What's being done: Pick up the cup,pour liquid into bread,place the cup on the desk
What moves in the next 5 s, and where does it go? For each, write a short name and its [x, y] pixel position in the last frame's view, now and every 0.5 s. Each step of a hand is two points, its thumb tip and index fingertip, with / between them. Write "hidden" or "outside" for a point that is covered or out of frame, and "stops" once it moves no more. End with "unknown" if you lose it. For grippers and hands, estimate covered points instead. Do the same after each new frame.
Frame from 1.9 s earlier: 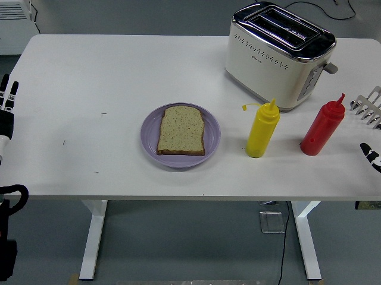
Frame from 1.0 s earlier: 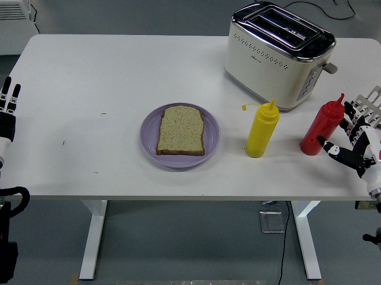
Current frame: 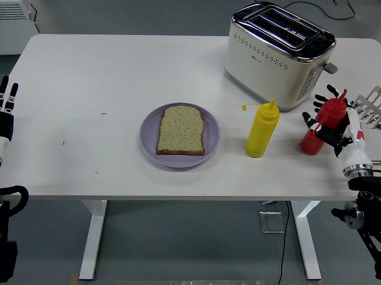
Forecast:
red squeeze bottle: [324, 125] [326, 124] [335, 115] [343, 77] [320, 29] [268, 7] [256, 23] [253, 34] [254, 27] [265, 1] [356, 1]
left robot hand: [15, 84]/[6, 77] [15, 85]/[6, 77] [14, 84]/[5, 77] [14, 84]/[4, 77] [13, 85]/[4, 78] [10, 87]/[1, 79] stops
right robot hand: [304, 114]/[329, 86] [308, 112]/[322, 97] [317, 100]/[326, 94] [322, 69]/[328, 59] [298, 38]/[297, 18] [253, 23]/[246, 1] [244, 39]/[228, 11] [241, 53]/[224, 27] [240, 46]/[225, 21] [245, 16]/[242, 0] outside

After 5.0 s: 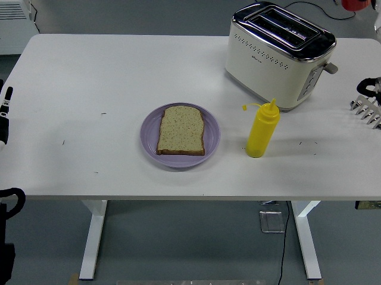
red squeeze bottle: [356, 1] [370, 18] [379, 67] [354, 93] [332, 112] [323, 118] [319, 124] [317, 123] [317, 124] stops
right robot hand: outside [363, 5]/[370, 0] [376, 40]/[377, 33] [339, 74]/[346, 70] [312, 96]/[321, 93] [304, 103]/[313, 100] [301, 109]/[309, 106] [299, 108]/[307, 105] [299, 109]/[307, 106] [299, 111]/[306, 106] [303, 114]/[311, 102]

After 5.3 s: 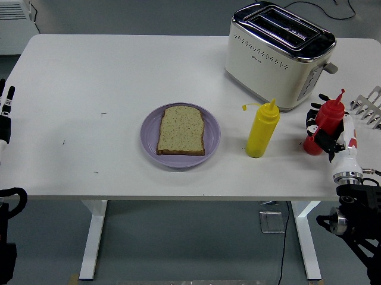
right robot hand: [308, 115]/[320, 96] [305, 117]/[323, 95] [312, 128]/[338, 104] [330, 137]/[358, 115] [349, 142]/[374, 123] outside outside outside outside outside outside

